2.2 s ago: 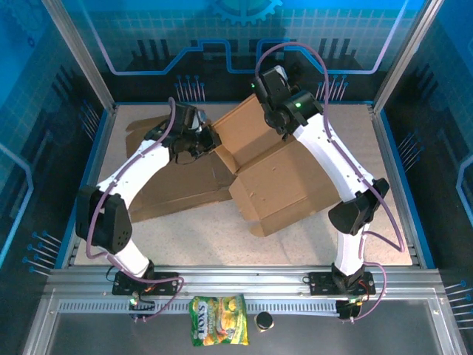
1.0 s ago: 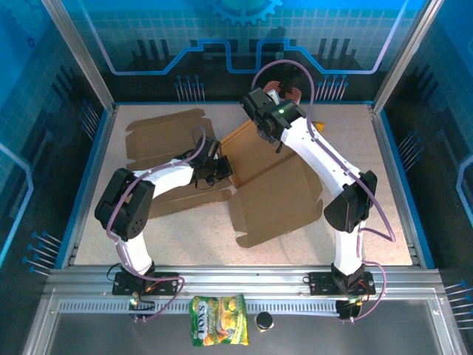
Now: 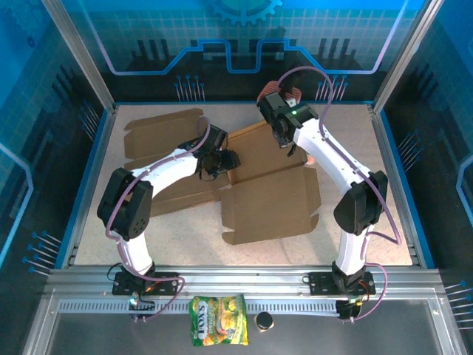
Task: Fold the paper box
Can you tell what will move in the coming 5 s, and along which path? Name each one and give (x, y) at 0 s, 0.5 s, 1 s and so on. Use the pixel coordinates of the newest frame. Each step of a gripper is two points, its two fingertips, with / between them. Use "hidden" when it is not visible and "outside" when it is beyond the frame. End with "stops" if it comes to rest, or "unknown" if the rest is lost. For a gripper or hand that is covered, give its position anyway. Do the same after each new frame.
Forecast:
brown cardboard box with lid: (271, 184) (262, 185) (249, 184) (241, 178) (239, 178) (237, 177) (235, 176) (233, 175) (242, 173) (257, 176) (265, 179)
robot's left gripper: (225, 170)/(236, 165) (216, 164)/(230, 158) (187, 169)/(204, 159) (172, 197)/(189, 183) (185, 194)/(199, 182) (193, 182)/(193, 182) (193, 172)/(193, 172) (196, 159)/(196, 159) (206, 150)/(206, 150) (234, 143)/(234, 143) (254, 144)/(254, 144)
robot's right gripper: (298, 135)/(299, 134) (309, 153)/(311, 153) (307, 178)/(308, 178) (297, 186)/(298, 187) (290, 193)/(291, 194) (286, 202)/(286, 203) (274, 201)/(281, 213) (276, 172)/(287, 187) (284, 141)/(297, 152) (303, 135)/(314, 147) (315, 147)/(318, 165)

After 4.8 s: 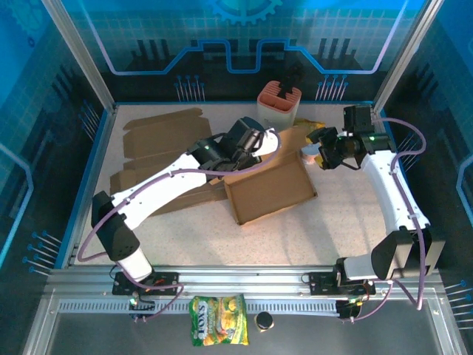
robot's left gripper: (251, 143)/(251, 143) (258, 146)/(259, 146) (259, 148)/(259, 148) (260, 150)/(260, 151) (259, 152)/(259, 152) (260, 152)/(260, 152) (251, 133)/(260, 152) (187, 157)/(204, 168) (195, 158)/(208, 169) (191, 150)/(207, 162) (194, 159)/(207, 171)
robot's right gripper: (308, 142)/(315, 158) (324, 147)/(322, 165) (317, 157)/(334, 157) (307, 171)/(322, 155) (308, 159)/(317, 148) (307, 154)/(307, 154) (307, 154)/(308, 154) (307, 157)/(307, 156) stops

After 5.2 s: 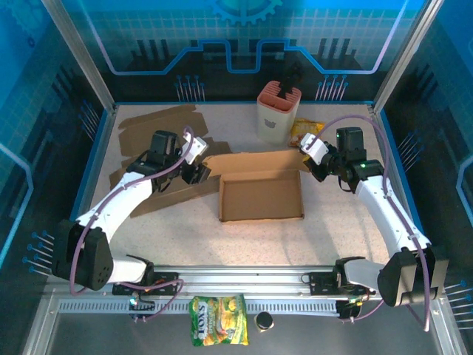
brown cardboard box with lid: (260, 185) (261, 185) (268, 182) (266, 179) (267, 184) (268, 189) (269, 195) (269, 204) (270, 208) stops
robot's left gripper: (198, 159)/(209, 169) (209, 162)/(213, 165) (220, 162)/(220, 162) (226, 154)/(227, 154) (231, 161)/(231, 161) (231, 168)/(231, 168) (231, 174)/(231, 174) (233, 176)/(233, 176) (232, 175)/(233, 175) (234, 174)/(235, 175) (236, 172)/(237, 172)
robot's right gripper: (305, 159)/(306, 159) (305, 159)/(306, 159) (310, 158)/(311, 158) (310, 162)/(311, 161) (309, 166)/(310, 166) (309, 172)/(309, 172) (301, 186)/(315, 186) (291, 194)/(316, 199) (293, 191)/(318, 195) (309, 170)/(329, 184) (321, 175)/(333, 196)

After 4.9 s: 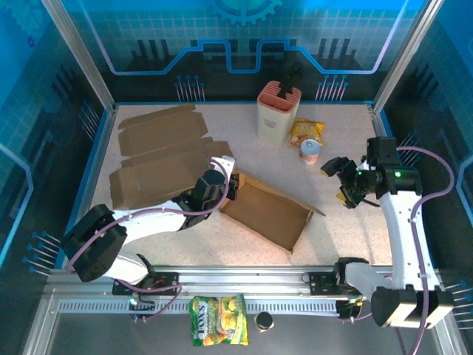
robot's left gripper: (236, 173)/(236, 173) (236, 172)/(237, 172) (236, 173)/(237, 173) (228, 187)/(234, 188) (213, 197)/(227, 200) (187, 184)/(208, 181) (213, 162)/(234, 162) (216, 188)/(232, 189) (220, 196)/(234, 198) (225, 201)/(235, 200) (223, 193)/(235, 191)
robot's right gripper: (324, 173)/(337, 194) (311, 193)/(319, 210) (306, 200)/(311, 210) (307, 203)/(312, 211) (308, 205)/(313, 211) (307, 201)/(317, 210) (302, 206)/(317, 219) (301, 212)/(316, 225) (302, 215)/(314, 223) (305, 197)/(312, 202) (305, 202)/(316, 209)

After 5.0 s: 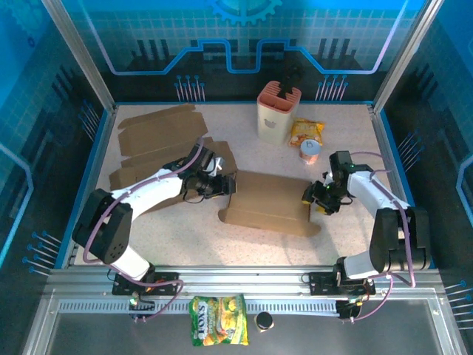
brown cardboard box with lid: (270, 203) (269, 203) (269, 202) (271, 202) (271, 201) (270, 200) (268, 198) (266, 197) (265, 195) (264, 193) (264, 191)
robot's left gripper: (223, 194)/(235, 191) (226, 199)/(235, 197) (228, 200)/(234, 199) (231, 200)/(234, 199) (231, 199)/(233, 199) (229, 199)/(230, 198) (227, 199)/(229, 198) (225, 197)/(227, 197) (225, 197)/(226, 196) (222, 195)/(225, 193) (213, 186)/(222, 184)
robot's right gripper: (305, 202)/(316, 209) (304, 202)/(313, 208) (302, 196)/(315, 207) (299, 195)/(315, 208) (297, 196)/(313, 210) (294, 193)/(308, 209) (293, 192)/(307, 207) (295, 188)/(308, 203) (292, 185)/(303, 199) (289, 184)/(294, 194) (290, 183)/(293, 194)

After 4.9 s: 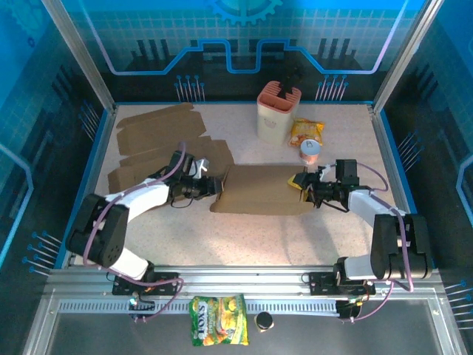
brown cardboard box with lid: (263, 191) (266, 189) (268, 198) (269, 206) (271, 210) (272, 204) (271, 198) (268, 196) stops
robot's left gripper: (214, 192)/(222, 189) (234, 183)/(243, 201) (239, 188)/(241, 212) (241, 191)/(240, 215) (243, 195)/(241, 215) (249, 193)/(248, 206) (250, 190)/(252, 201) (245, 189)/(248, 200) stops
robot's right gripper: (289, 183)/(293, 194) (296, 184)/(298, 197) (297, 193)/(298, 208) (296, 204)/(298, 218) (294, 209)/(295, 224) (306, 195)/(307, 218) (336, 169)/(343, 191) (300, 190)/(312, 206) (295, 186)/(304, 200) (296, 187)/(303, 199) (301, 176)/(313, 187)

